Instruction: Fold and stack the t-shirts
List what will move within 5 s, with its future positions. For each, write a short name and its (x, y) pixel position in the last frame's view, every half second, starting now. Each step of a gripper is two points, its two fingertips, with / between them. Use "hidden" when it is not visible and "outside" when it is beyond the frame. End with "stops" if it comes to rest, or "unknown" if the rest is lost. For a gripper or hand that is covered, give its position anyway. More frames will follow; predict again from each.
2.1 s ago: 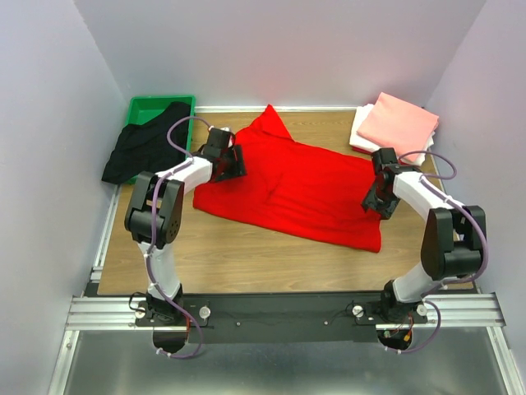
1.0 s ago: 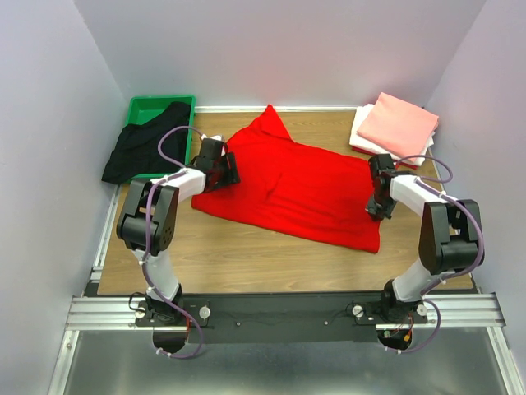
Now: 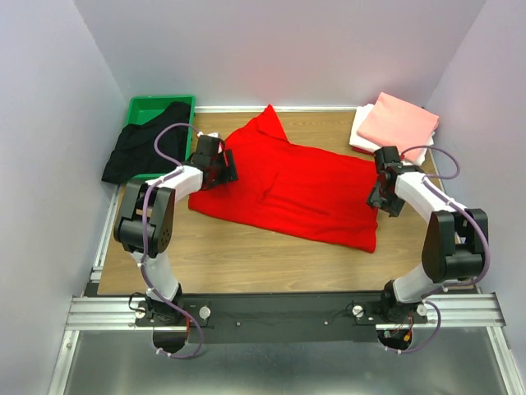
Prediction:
red t-shirt: (288, 187) (288, 187) (285, 193) (286, 207) (287, 210) (289, 213) (288, 217) stops
robot's left gripper: (219, 182)/(238, 177) (223, 196)/(242, 192) (221, 208)/(240, 202) (216, 222)/(235, 215) (228, 196)/(247, 193) (229, 202)/(248, 199) (224, 215)/(244, 210) (238, 157)/(258, 154) (239, 145)/(258, 144) (233, 144)/(252, 142) (235, 137)/(252, 136)
robot's right gripper: (373, 208)/(390, 215) (338, 207)/(355, 214) (333, 225)/(349, 234) (342, 236)/(362, 247) (341, 217)/(361, 226) (351, 222)/(372, 232) (355, 220)/(376, 231) (376, 174)/(392, 182) (381, 172)/(391, 177) (383, 176)/(392, 180) (387, 177)/(387, 177)

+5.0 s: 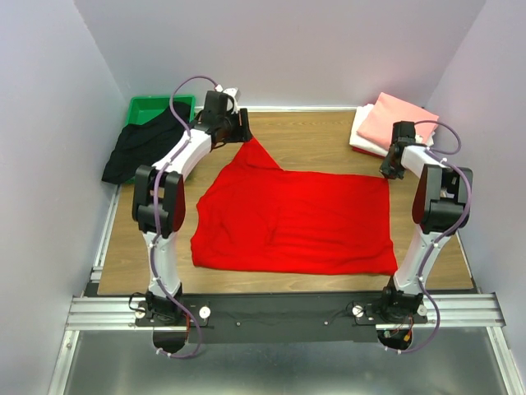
red t-shirt: (288, 217) (288, 217) (288, 217) (288, 217) (288, 217) (288, 217) (288, 209) (287, 191) (285, 195) (284, 204) (284, 208)
robot's left gripper: (235, 137)/(252, 136) (236, 140)/(247, 139) (241, 144)/(251, 142) (245, 140)/(254, 137) (250, 137)/(254, 136) (252, 135)/(252, 135) (251, 114)/(251, 114) (243, 92)/(243, 92) (229, 121)/(229, 121) (220, 154)/(220, 154) (211, 175)/(211, 175)
robot's right gripper: (387, 177)/(387, 177) (388, 179)/(388, 179) (388, 179)/(388, 179) (387, 179)/(387, 179) (387, 179)/(387, 179) (385, 179)/(385, 179) (384, 174)/(384, 174) (385, 152)/(385, 152) (385, 159)/(385, 159) (384, 176)/(384, 176) (384, 193)/(384, 193)

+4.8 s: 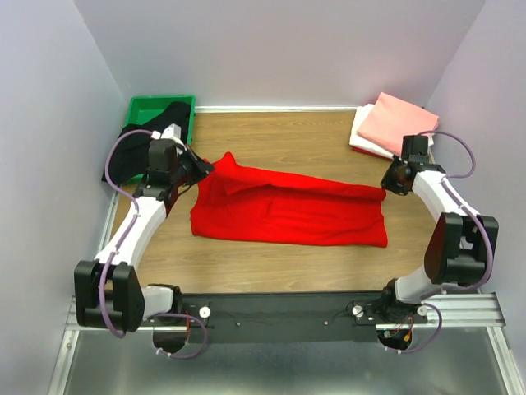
robot's left gripper: (213, 166)/(213, 166) (208, 206)/(213, 201) (217, 203)/(228, 200) (252, 212)/(262, 213) (242, 217)/(251, 219) (231, 212)/(241, 214) (226, 211)/(235, 213) (228, 215)/(234, 216) (232, 217)/(232, 217) (247, 220)/(247, 220) (255, 226)/(255, 226)
robot's right gripper: (384, 186)/(384, 186) (380, 201)/(389, 206) (362, 191)/(373, 196) (353, 202)/(363, 207) (354, 202)/(364, 208) (354, 204)/(364, 209) (353, 202)/(363, 207) stops

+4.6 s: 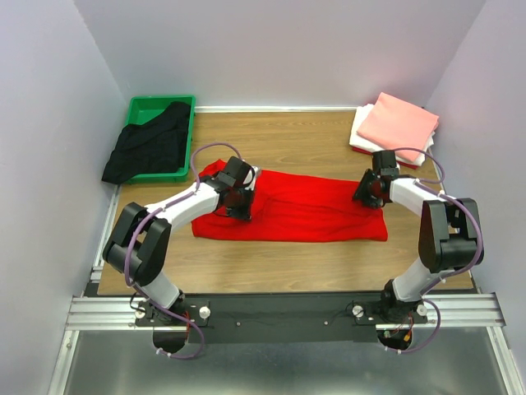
red t-shirt: (284, 205) (284, 205) (284, 205) (284, 205) (288, 192) (290, 192) (294, 194) stops
robot's left gripper: (251, 221)/(251, 221) (254, 228)/(255, 228) (244, 206)/(261, 208) (228, 208)/(245, 206) (237, 170)/(253, 168) (237, 149)/(254, 148) (239, 174)/(255, 171) (251, 159)/(264, 157) (262, 153)/(276, 153) (263, 148)/(277, 147) (267, 165)/(281, 163)
robot's right gripper: (353, 199)/(363, 204) (353, 198)/(363, 203) (354, 201)/(364, 206) (354, 203)/(365, 207) (346, 218)/(358, 223) (337, 232)/(350, 236) (336, 245)/(348, 248) (318, 257)/(330, 259) (289, 251)/(301, 252) (303, 249)/(316, 248) (309, 264)/(323, 262)

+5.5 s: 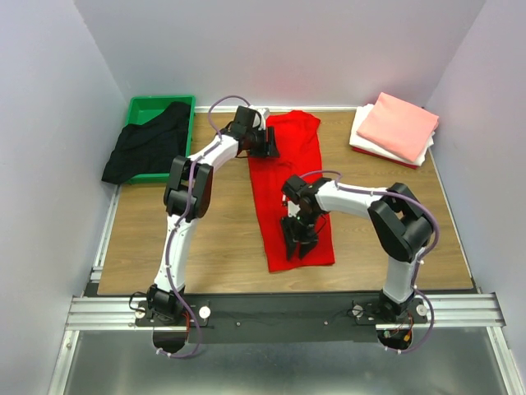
red t-shirt: (292, 191) (285, 188) (284, 188) (284, 188) (284, 188) (284, 188) (284, 188) (284, 188) (284, 183) (284, 173) (284, 164)
robot's left gripper: (265, 155)/(279, 154) (266, 148)/(279, 148) (251, 138)/(267, 140) (238, 228)/(254, 228) (241, 241)/(255, 241) (245, 254)/(257, 254) (256, 262)/(261, 263) (257, 264)/(257, 264) (259, 248)/(259, 248) (256, 222)/(256, 222) (260, 189)/(260, 189)
robot's right gripper: (287, 259)/(299, 258) (272, 253)/(284, 251) (292, 248)/(307, 247) (311, 258)/(324, 258) (315, 264)/(324, 264) (316, 264)/(320, 264) (316, 264)/(320, 264) (317, 264)/(317, 264) (311, 248)/(311, 248) (314, 214)/(314, 214) (315, 182)/(315, 182)

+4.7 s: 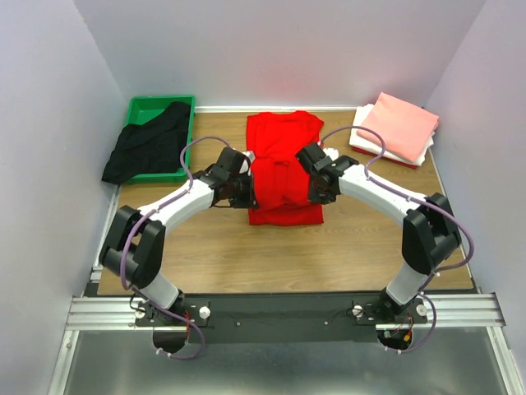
red t-shirt: (284, 169) (284, 162) (284, 160) (284, 160) (284, 160) (284, 160) (284, 160) (284, 160) (283, 164) (284, 173) (284, 186)
robot's left gripper: (259, 207)/(259, 207) (259, 177)/(259, 177) (256, 175)/(256, 175) (241, 170)/(259, 166) (238, 195)/(253, 192) (238, 203)/(253, 201) (242, 207)/(254, 205) (248, 207)/(254, 206) (251, 210)/(251, 210) (246, 215)/(246, 215) (239, 220)/(239, 220)
robot's right gripper: (317, 201)/(317, 201) (313, 176)/(313, 176) (314, 172)/(314, 172) (307, 166)/(324, 166) (311, 190)/(326, 190) (314, 205)/(325, 206) (315, 208)/(323, 208) (316, 206)/(319, 207) (319, 208)/(319, 208) (325, 215)/(325, 215) (327, 224)/(327, 224)

